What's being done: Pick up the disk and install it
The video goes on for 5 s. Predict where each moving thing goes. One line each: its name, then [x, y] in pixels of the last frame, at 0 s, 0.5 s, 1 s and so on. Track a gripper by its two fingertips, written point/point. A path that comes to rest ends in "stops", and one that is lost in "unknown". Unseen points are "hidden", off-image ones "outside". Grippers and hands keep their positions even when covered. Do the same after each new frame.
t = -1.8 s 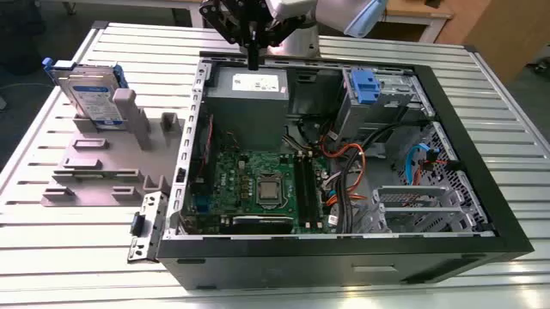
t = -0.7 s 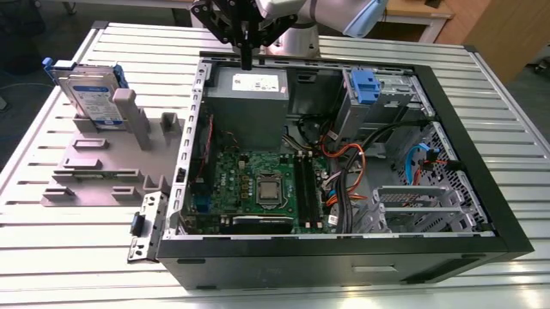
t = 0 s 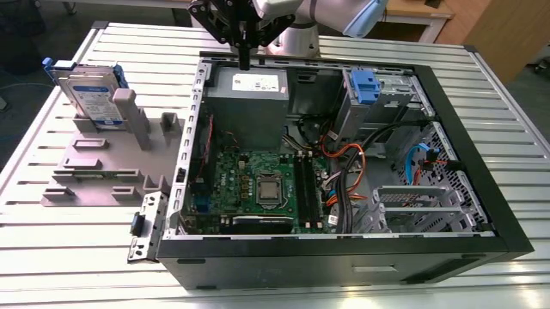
gripper: [248, 67]/[247, 67] [247, 67]/[246, 67] [245, 68]/[245, 68] [243, 69]/[243, 69] [243, 69]/[242, 69] [241, 69]/[241, 68] [241, 69]/[241, 68] [241, 69]/[241, 68] [241, 69]/[241, 68] [236, 68]/[235, 68] [235, 68]/[234, 68]

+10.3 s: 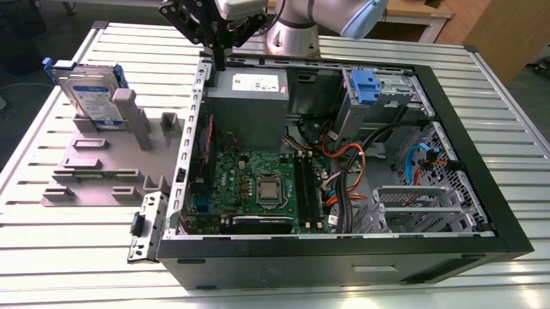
gripper: [225, 68]/[224, 68] [222, 68]/[222, 68] [222, 68]/[222, 68] [221, 68]/[221, 68] [219, 68]/[218, 68] [219, 68]/[218, 68] [219, 68]/[218, 68] [216, 68]/[216, 68] [212, 68]/[211, 68] [208, 68]/[208, 68] [202, 67]/[202, 67]

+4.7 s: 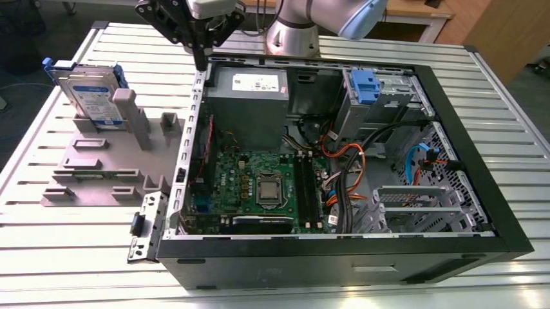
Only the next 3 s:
gripper: [206, 68]/[205, 68] [200, 67]/[200, 67] [195, 67]/[194, 67] [192, 67]/[192, 67] stops

